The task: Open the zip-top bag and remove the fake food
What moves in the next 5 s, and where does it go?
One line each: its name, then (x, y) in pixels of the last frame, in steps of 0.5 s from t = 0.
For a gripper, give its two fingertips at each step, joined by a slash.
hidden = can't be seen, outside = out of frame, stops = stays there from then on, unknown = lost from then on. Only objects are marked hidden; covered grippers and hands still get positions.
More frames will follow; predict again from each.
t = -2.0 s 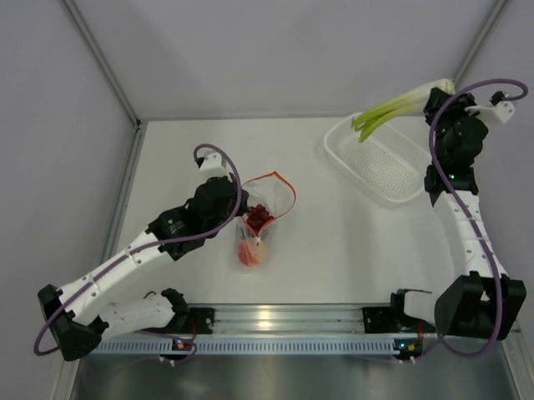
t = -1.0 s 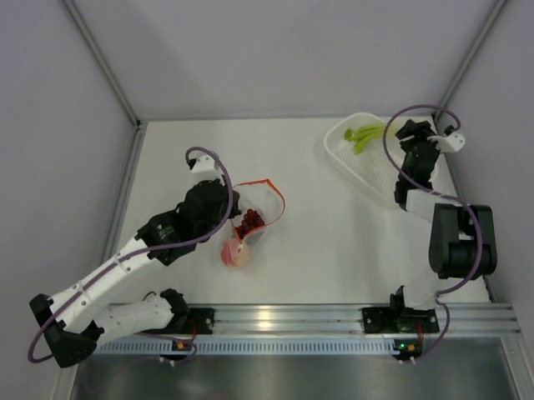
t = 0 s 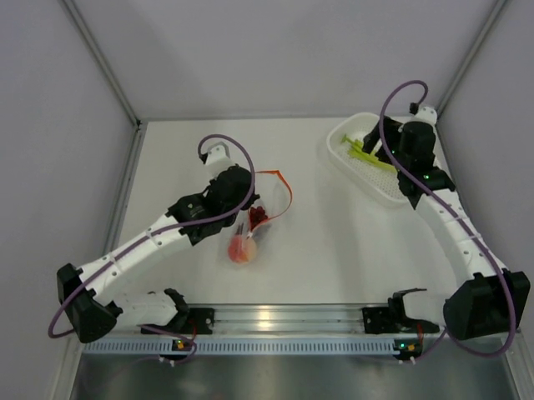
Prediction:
clear zip-top bag with orange zipper: (259, 215) (267, 203) (269, 207) (263, 209) (259, 212) (265, 214) (274, 216) (283, 221) (290, 233) (297, 245) (297, 249)
fake peach: (242, 248) (261, 238) (262, 239) (258, 242) (255, 243) (265, 243) (279, 242) (292, 246) (296, 258) (299, 268) (299, 269)
bunch of fake red grapes: (256, 221) (263, 209) (267, 211) (263, 214) (256, 216) (264, 216) (275, 215) (285, 218) (292, 232) (296, 249) (294, 254)
robot's left gripper: (251, 186)/(251, 186) (255, 177)/(255, 177) (263, 180)/(263, 180) (251, 184)/(251, 184) (245, 187)/(245, 187) (240, 192)/(240, 192) (233, 193)/(233, 193) (252, 202)/(252, 202) (263, 211)/(263, 211) (267, 216)/(267, 216) (267, 217)/(267, 217)
robot's right gripper: (367, 138)/(392, 147) (303, 157)/(315, 156) (269, 181)/(275, 181) (258, 192)/(262, 192) (246, 192)/(250, 191) (248, 199)/(250, 199) (281, 201)/(284, 201) (290, 205)/(297, 203) (286, 241)/(303, 234) (288, 264)/(309, 252) (284, 275)/(307, 262)

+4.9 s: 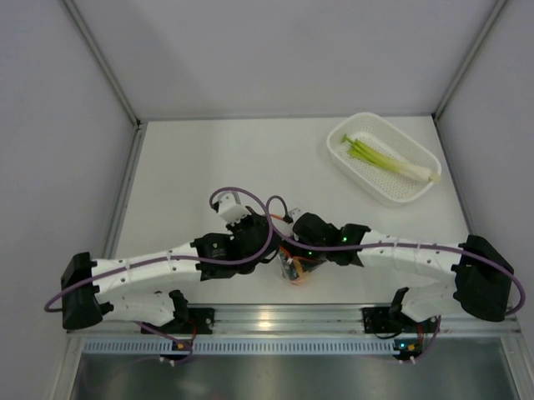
clear zip-top bag with orange zipper: (297, 250) (295, 247) (292, 239) (289, 238) (277, 230) (274, 229) (273, 230) (276, 228) (278, 226) (274, 223) (270, 223)
fake peach: (299, 270) (300, 264) (295, 244) (301, 216) (350, 165) (377, 147) (377, 160) (388, 179) (398, 189) stops
bunch of fake red grapes: (294, 254) (295, 254) (292, 253) (286, 248) (272, 239) (268, 237) (269, 238) (270, 236) (270, 234) stops
robot's left gripper: (267, 217)/(267, 217) (265, 215)/(265, 215) (265, 209)/(265, 209) (262, 208)/(262, 208) (249, 200)/(249, 200) (253, 202)/(253, 202) (257, 206)/(257, 206) (260, 202)/(260, 202) (263, 196)/(263, 196) (260, 192)/(260, 192) (255, 197)/(255, 197)
robot's right gripper: (284, 274)/(307, 261) (287, 269)/(305, 259) (280, 243)/(299, 231) (282, 220)/(303, 207) (336, 157)/(361, 152) (373, 137)/(396, 142) (366, 152)/(388, 158) (363, 134)/(390, 144) (324, 153)/(343, 158) (277, 196)/(286, 195) (269, 200)/(276, 200)

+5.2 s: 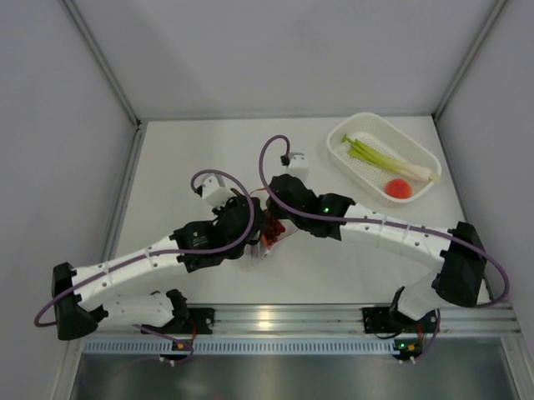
clear zip-top bag with orange zipper: (269, 223) (265, 223) (259, 228) (256, 228) (254, 228) (261, 229) (267, 224) (265, 223) (263, 223) (255, 222) (249, 220)
bunch of fake red grapes: (267, 232) (263, 235) (258, 239) (256, 239) (255, 238) (263, 239) (264, 230) (266, 226) (272, 217) (301, 180) (393, 133)
robot's left gripper: (256, 199)/(256, 199) (250, 202)/(250, 202) (239, 206)/(239, 206) (235, 210)/(235, 210) (233, 212)/(233, 212) (237, 208)/(237, 208) (241, 194)/(241, 194) (242, 194)/(242, 194) (240, 196)/(240, 196) (237, 195)/(237, 195) (226, 193)/(226, 193)
robot's right gripper: (268, 202)/(273, 202) (260, 211)/(264, 211) (253, 222)/(268, 222) (248, 223)/(266, 222) (259, 221)/(261, 221) (271, 223)/(273, 223) (264, 224)/(265, 223) (262, 222)/(264, 221) (268, 213)/(269, 211) (298, 169)/(300, 168) (398, 120)/(401, 121)

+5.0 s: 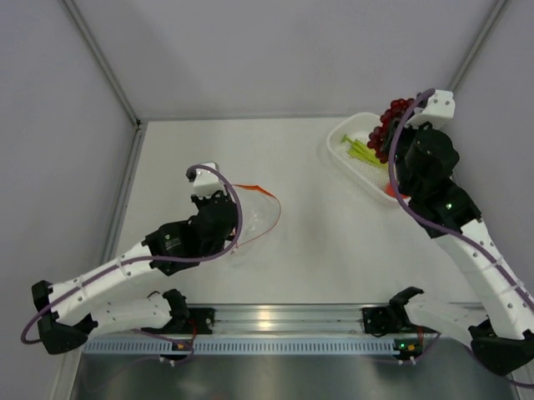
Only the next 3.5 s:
clear zip-top bag with orange zipper: (249, 220) (234, 225) (230, 230) (215, 226) (206, 216) (217, 206) (228, 206) (234, 208)
bunch of fake red grapes: (392, 131) (406, 166) (387, 174) (383, 171) (371, 167) (364, 168) stops
robot's left gripper: (227, 193)/(227, 193) (219, 196)/(219, 196) (213, 200)/(213, 200) (198, 195)/(198, 195) (183, 176)/(183, 176) (212, 162)/(212, 162) (224, 159)/(246, 158) (183, 166)/(216, 157)
robot's right gripper: (394, 120)/(397, 121) (414, 147)/(416, 148) (391, 161)/(394, 162) (377, 149)/(403, 160) (382, 136)/(414, 147) (387, 170)/(420, 179) (381, 181)/(414, 188) (382, 182)/(416, 186)

